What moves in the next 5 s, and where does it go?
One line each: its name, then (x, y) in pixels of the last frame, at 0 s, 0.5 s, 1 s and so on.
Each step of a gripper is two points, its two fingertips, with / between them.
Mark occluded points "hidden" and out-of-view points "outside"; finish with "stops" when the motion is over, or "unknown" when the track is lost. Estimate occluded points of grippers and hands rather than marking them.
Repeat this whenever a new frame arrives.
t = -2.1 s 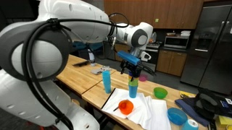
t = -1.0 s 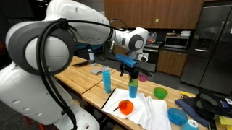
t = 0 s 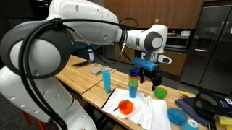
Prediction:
gripper: (155, 92)/(143, 85) (171, 108)/(156, 100) (181, 122)/(165, 110) (181, 121)/(164, 110) (181, 122)/(164, 111) (181, 122)/(164, 111) (181, 122)/(164, 111) (181, 122)/(164, 111) (181, 122)/(164, 111) (181, 122)/(164, 111) outside/(185, 125)

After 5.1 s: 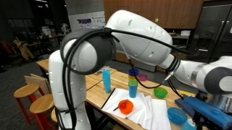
gripper: outside outside outside outside outside outside outside/(212, 118) (217, 129)/(201, 113) outside/(190, 117) outside/(188, 118) outside/(187, 122)

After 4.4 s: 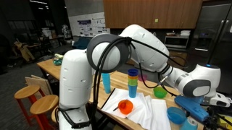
gripper: outside/(188, 117) outside/(187, 121) outside/(187, 123) outside/(189, 123) outside/(192, 124) outside/(193, 126) outside/(194, 128) outside/(191, 128) outside/(192, 129) outside outside/(193, 129)

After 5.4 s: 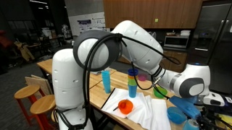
light blue plastic cup: (191, 126) (191, 121) (192, 117) (191, 113) (188, 112) (182, 113) (179, 114) (176, 115) (169, 115) (165, 114) (165, 115)
translucent blue bowl: (177, 116) (177, 116) (177, 116) (177, 116) (177, 116) (177, 116) (177, 116) (178, 117) (175, 114) (174, 109) (177, 109)
gripper: outside/(190, 124) (203, 123)/(192, 115) (200, 115)/(190, 108) (199, 109)/(190, 104) (194, 108)/(185, 103) (189, 109)/(180, 104) (185, 109)/(176, 105) (181, 109)/(173, 106) (172, 110)/(165, 108) (168, 112)/(160, 111) (168, 112)/(160, 111)

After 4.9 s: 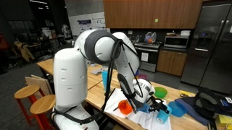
light blue plastic cup: (164, 114) (172, 117) (186, 123) (198, 129) (199, 129) (200, 129) hidden hidden hidden hidden hidden
gripper: (168, 112)/(160, 111) (171, 120)/(162, 116) outside/(174, 124) outside/(177, 119) outside/(176, 120) outside/(179, 121) outside outside outside outside outside

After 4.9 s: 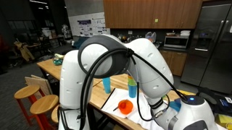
gripper: outside outside outside outside outside outside/(209, 128) outside/(204, 124) outside/(191, 117) outside/(191, 124) (191, 129)/(191, 129) (193, 129)/(193, 129)

